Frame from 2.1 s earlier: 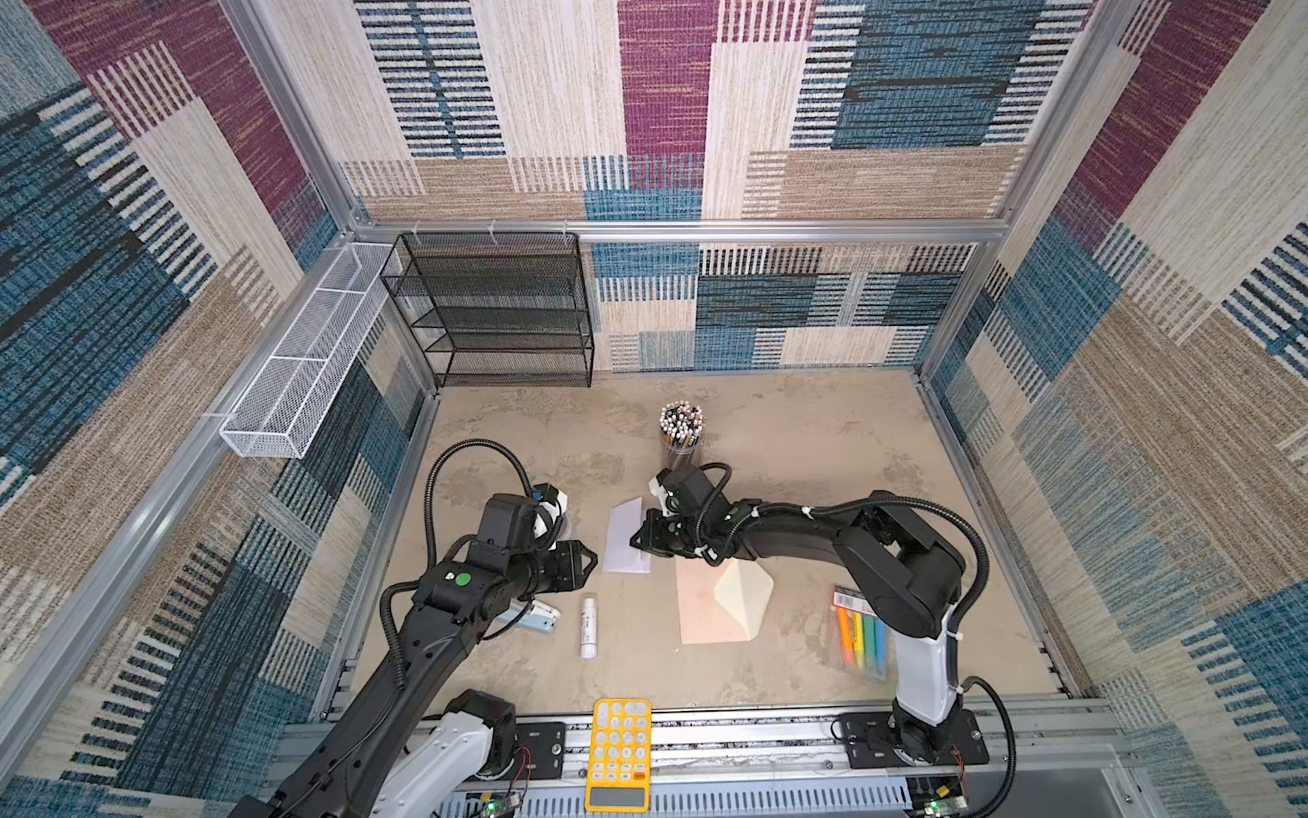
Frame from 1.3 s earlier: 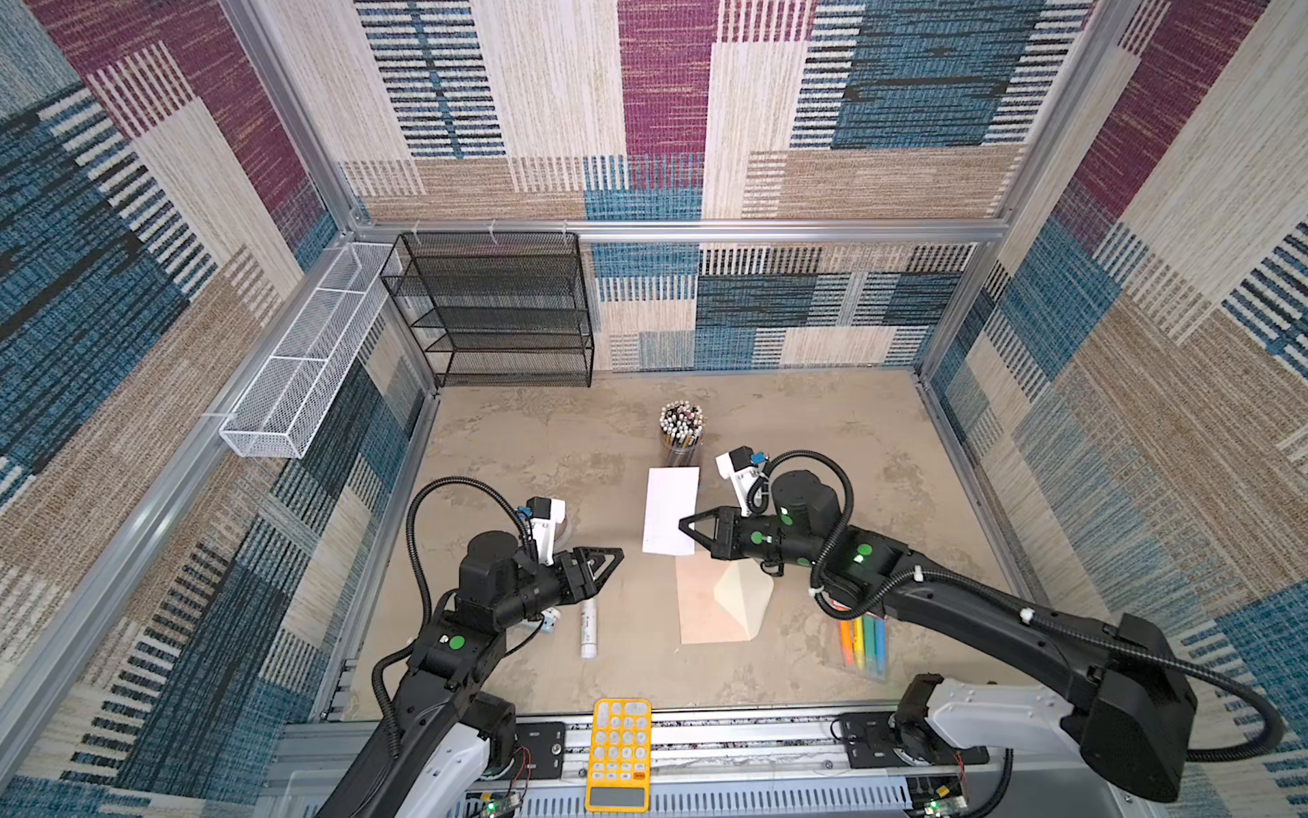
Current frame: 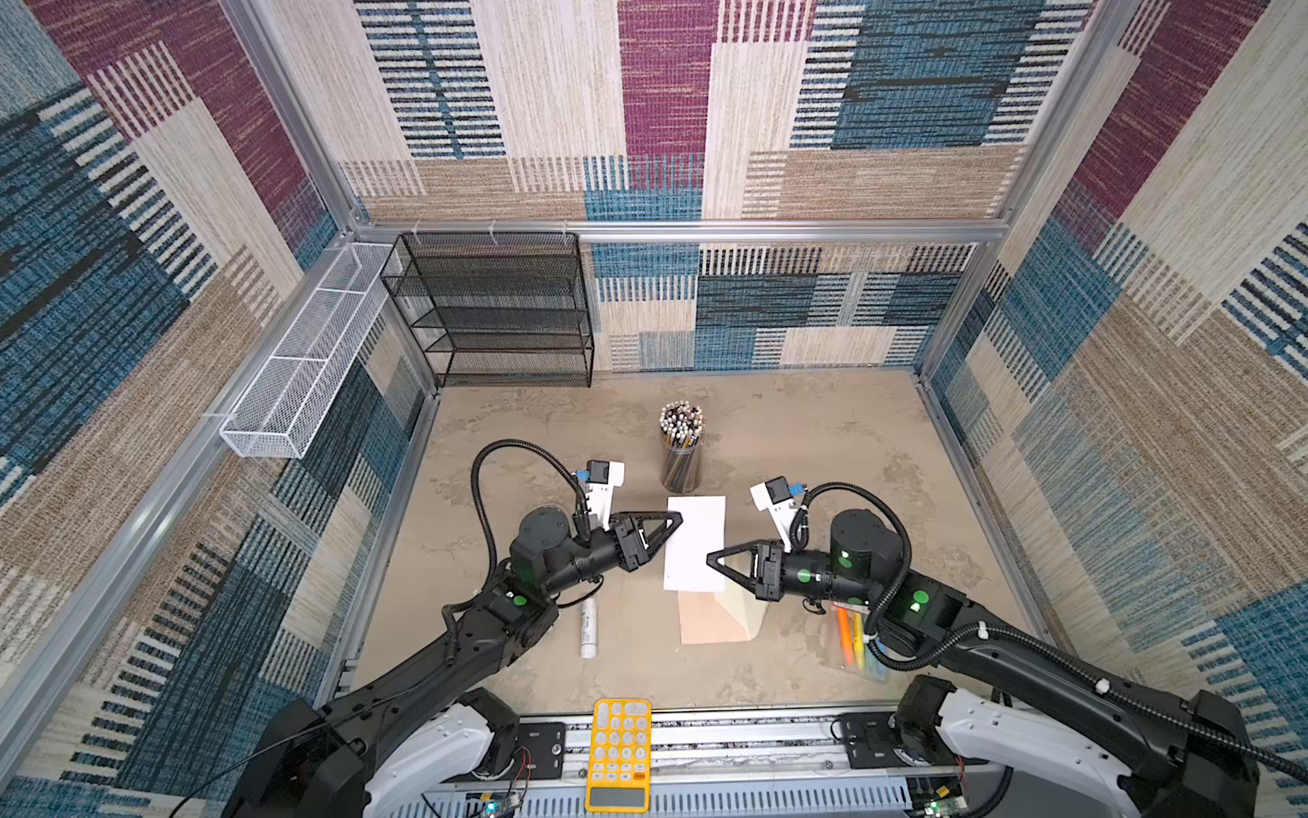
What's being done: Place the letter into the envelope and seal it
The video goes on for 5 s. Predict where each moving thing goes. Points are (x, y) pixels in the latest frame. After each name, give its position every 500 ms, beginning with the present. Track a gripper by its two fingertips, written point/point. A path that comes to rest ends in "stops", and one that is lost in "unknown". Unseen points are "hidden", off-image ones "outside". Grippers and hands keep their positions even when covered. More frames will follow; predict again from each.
white letter sheet: (695, 544) (695, 548) (693, 548) (702, 561) (709, 560) (713, 557) (717, 556) (732, 555) (756, 565) (775, 575) (775, 579)
robot's left gripper: (674, 517)/(681, 518) (679, 517)/(681, 518) (680, 519)/(680, 519) (690, 530)/(691, 530) (697, 529)/(697, 530) (699, 526)/(699, 526) (700, 528)/(700, 528) (671, 530)/(685, 534) (654, 562)/(672, 560) (678, 579)/(686, 578) (690, 582)/(696, 581)
robot's right gripper: (708, 560)/(708, 560) (710, 564)/(711, 564) (714, 567)/(727, 562) (711, 572)/(727, 560) (703, 575)/(711, 564) (708, 573)/(710, 567) (705, 571)/(705, 571) (727, 559)/(727, 559) (762, 571)/(763, 571) (766, 584)/(767, 584) (765, 588)/(766, 588)

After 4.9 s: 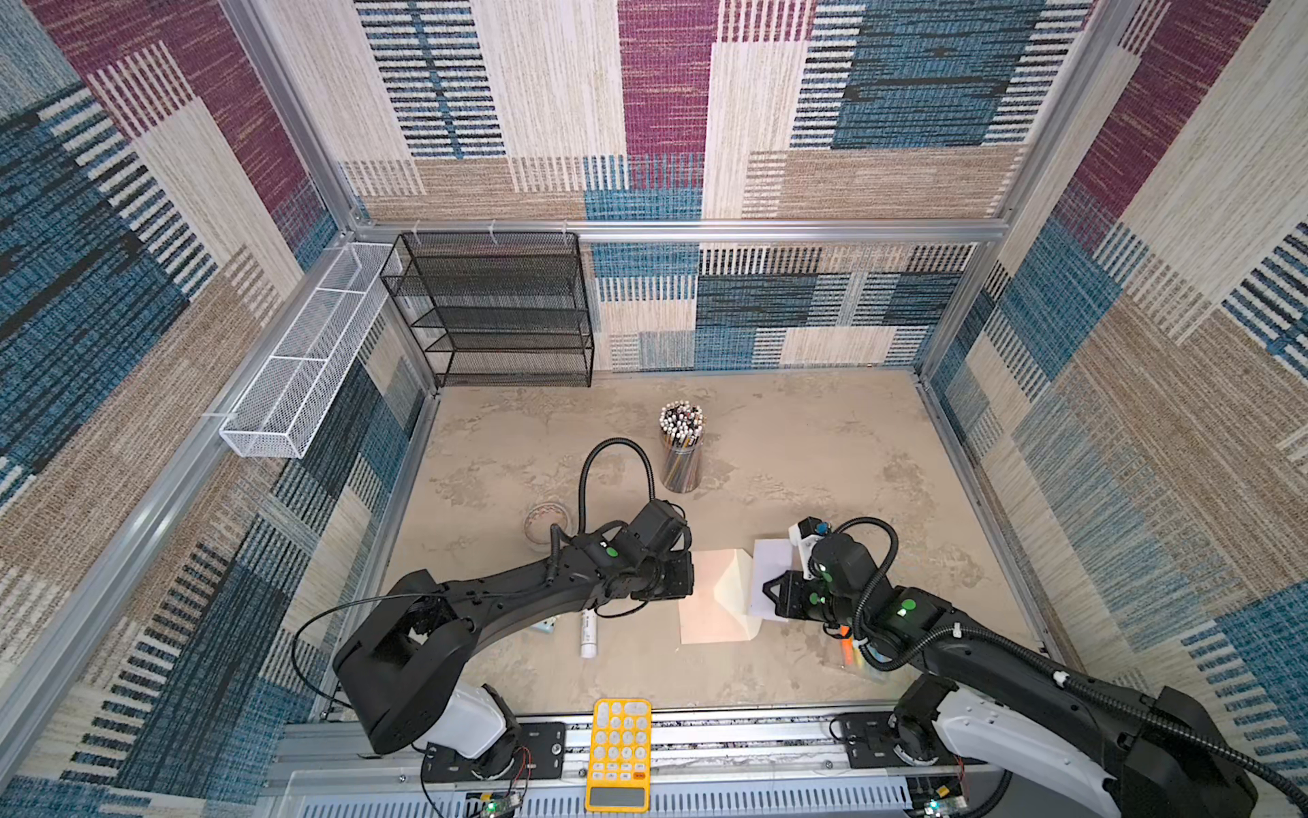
white letter sheet: (775, 579) (775, 583) (773, 585) (771, 588) (768, 590) (768, 589) (773, 591) (779, 607) (774, 607) stops
robot's right gripper: (765, 588)/(766, 588) (765, 593)/(765, 593) (764, 597)/(765, 597) (765, 600)/(766, 600) (764, 602)/(765, 602) (761, 599)/(762, 599) (765, 604)/(766, 604) (772, 621)/(773, 621) (772, 627)/(773, 627) (769, 620)/(770, 621) (766, 609)/(767, 609)

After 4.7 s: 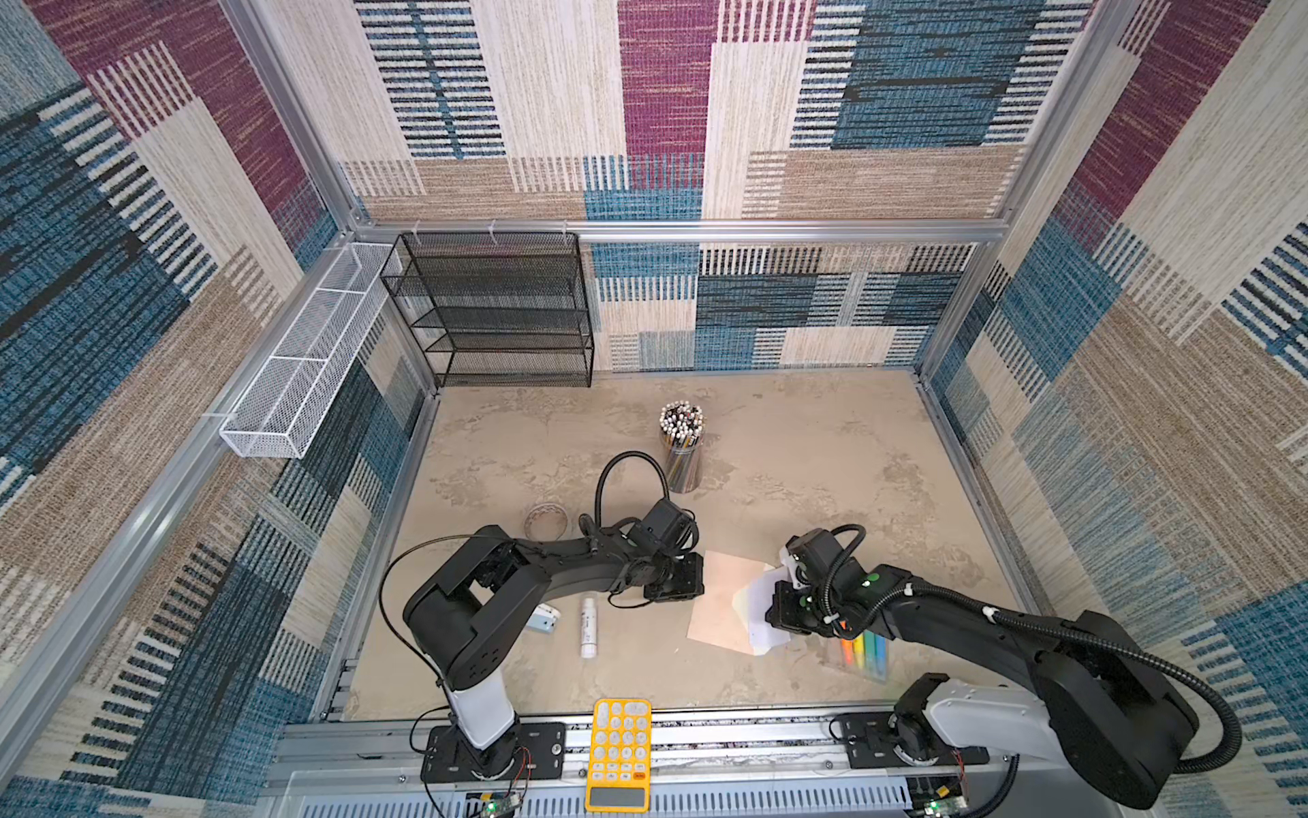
robot's left gripper: (700, 595)/(702, 595) (699, 596)/(702, 596) (700, 597)/(702, 597) (700, 597)/(703, 597) (700, 597)/(703, 597) (700, 597)/(703, 597) (700, 595)/(703, 595) (697, 598)/(702, 597) (693, 600)/(698, 600) (693, 601)/(700, 600) (672, 608)/(689, 607)
robot's right gripper: (767, 617)/(768, 617) (771, 606)/(772, 606) (775, 608)/(776, 608) (773, 608)/(774, 608) (765, 608)/(766, 608) (757, 613)/(758, 613) (749, 612)/(750, 612) (742, 611)/(743, 611) (745, 600)/(757, 603) (755, 610)/(756, 610) (754, 614)/(755, 615)

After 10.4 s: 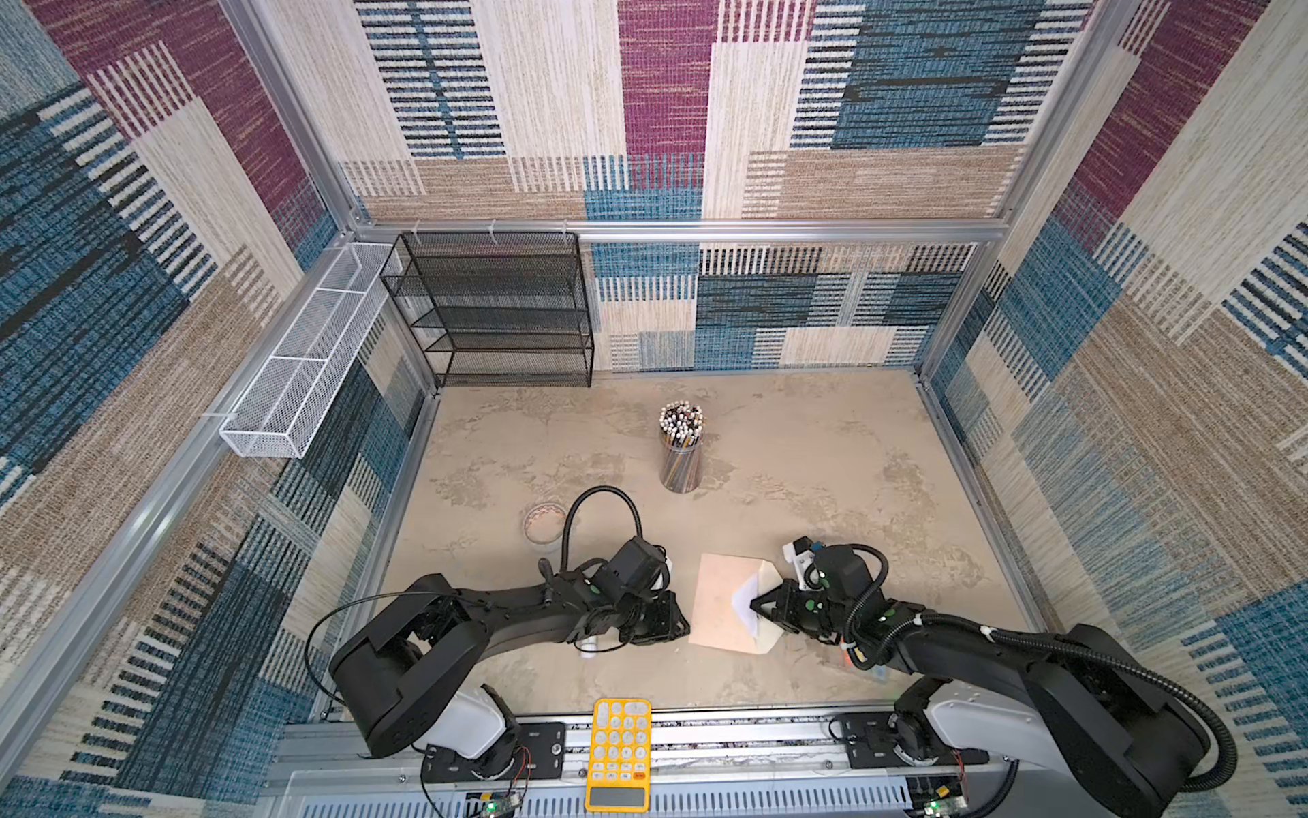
robot's left gripper: (678, 635)/(689, 633) (691, 639)/(700, 637) (692, 639)/(701, 637) (690, 638)/(701, 636) (686, 638)/(697, 636) (668, 621)/(687, 619) (580, 612)/(617, 608) (555, 641)/(590, 637) (570, 635)/(602, 630) (577, 634)/(599, 630) (586, 634)/(600, 632)
robot's right gripper: (752, 605)/(752, 606) (752, 605)/(753, 605) (745, 607)/(746, 607) (743, 599)/(748, 602) (746, 577)/(759, 583) (762, 569)/(783, 575) (768, 573)/(795, 581) (735, 596)/(756, 592) (714, 620)/(733, 608) stops

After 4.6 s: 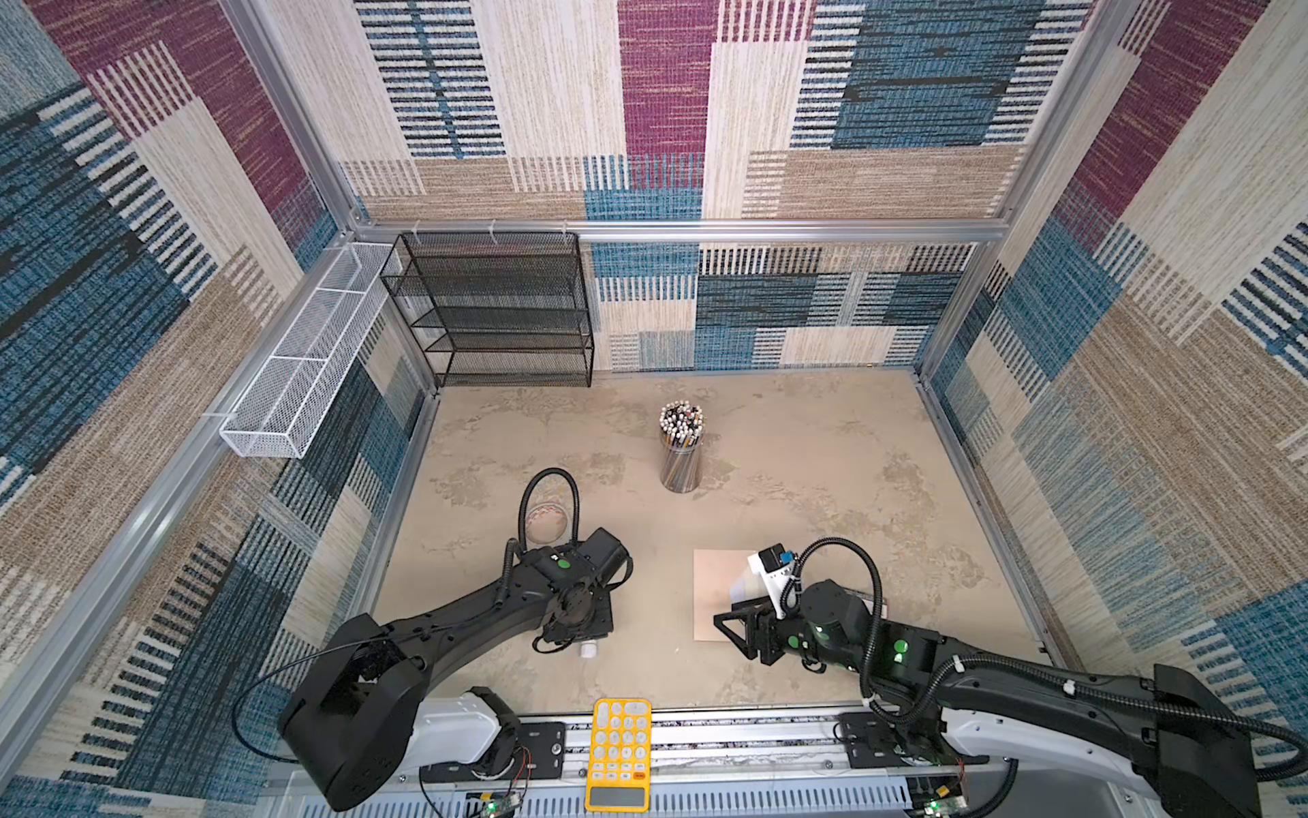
white glue stick: (589, 626) (593, 626) (616, 599) (658, 585) (686, 588) (695, 585) (695, 585) (699, 585) (689, 589) (676, 590) (677, 593)
translucent glue cap: (589, 650) (593, 650) (618, 581) (663, 560) (694, 560) (705, 554) (707, 554) (711, 552) (715, 520) hidden hidden
robot's left gripper: (577, 632)/(598, 628) (587, 635)/(600, 633) (611, 604)/(624, 604) (661, 584)/(673, 590) (695, 575)/(706, 584) (702, 576)/(713, 585) (702, 577)/(714, 586) (703, 577)/(715, 586) (689, 584)/(701, 594) (678, 586)/(690, 596) (679, 588)/(690, 598)
robot's right gripper: (715, 620)/(733, 610) (715, 619)/(733, 609) (700, 586)/(720, 577) (681, 545)/(708, 537) (687, 550)/(717, 543) (689, 543)/(712, 538) (695, 541)/(705, 539) (696, 540)/(708, 537) (704, 513)/(716, 511) (775, 488)/(786, 490) (803, 480)/(813, 484)

